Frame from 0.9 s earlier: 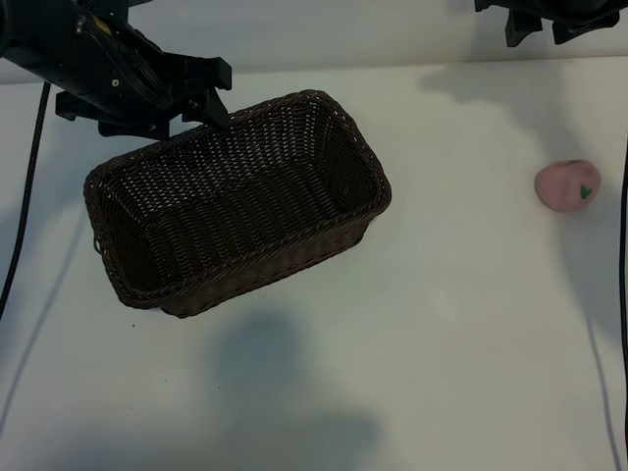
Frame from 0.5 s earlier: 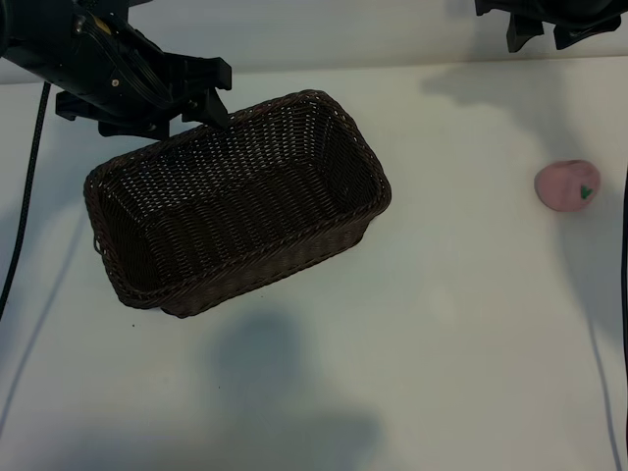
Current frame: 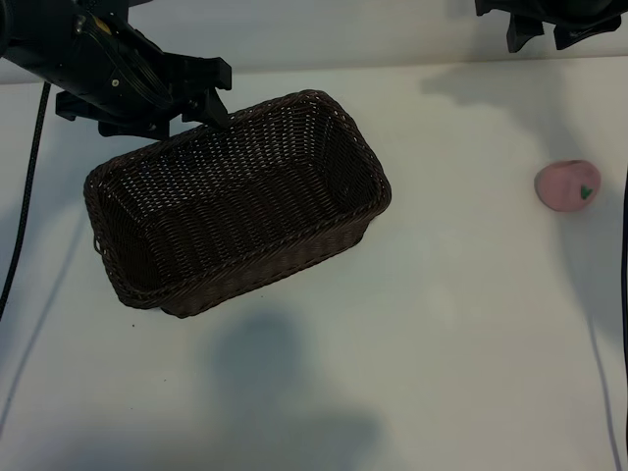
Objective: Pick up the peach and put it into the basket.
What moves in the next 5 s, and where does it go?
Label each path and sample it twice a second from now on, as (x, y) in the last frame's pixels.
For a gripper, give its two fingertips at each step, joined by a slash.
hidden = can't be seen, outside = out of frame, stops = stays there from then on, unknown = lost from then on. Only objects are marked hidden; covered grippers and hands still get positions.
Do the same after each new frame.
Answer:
dark brown wicker basket: (237, 203) (237, 203) (237, 203) (237, 203) (237, 203) (252, 199) (266, 188) (298, 172) (331, 155) (345, 153) (347, 162)
robot's left gripper: (175, 129)/(223, 120) (144, 137)/(194, 129) (71, 229)/(125, 215) (103, 253)/(153, 238) (113, 275)/(161, 262) (141, 268)/(155, 264) (152, 235)/(159, 232) (170, 202)/(177, 199) (214, 169)/(221, 167) (242, 196)/(249, 195) (234, 194)/(262, 187)
robot's right gripper: (513, 45)/(556, 42) (514, 47)/(557, 45) (517, 56)/(559, 52) stops

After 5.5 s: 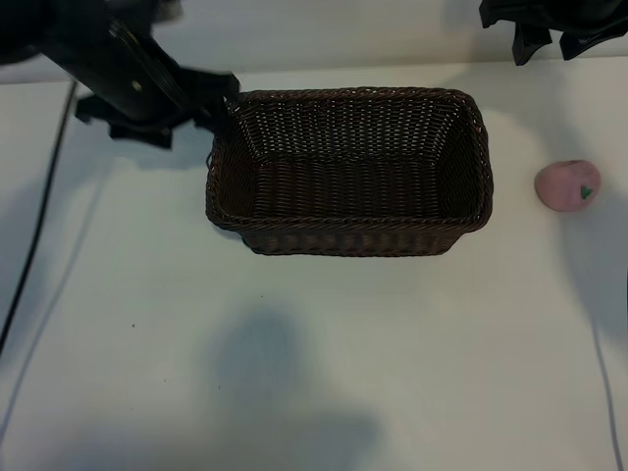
pink peach: (567, 185) (567, 185) (567, 185) (567, 186) (569, 179) (564, 136) (508, 95) (386, 150) (379, 188) (373, 193) (368, 198)
robot's left gripper: (179, 140)/(228, 133) (153, 86)/(204, 79) (156, 96)/(204, 90) (160, 112)/(208, 107) stops
robot's right gripper: (520, 57)/(563, 52) (527, 67)/(571, 62) (552, 150)/(592, 148) (549, 161)/(586, 162) (562, 184)/(566, 184) (590, 123)/(594, 123) (516, 87)/(520, 86) (387, 135)/(390, 134) (377, 176)/(390, 172) (369, 136)/(408, 123) (510, 95)/(551, 91)

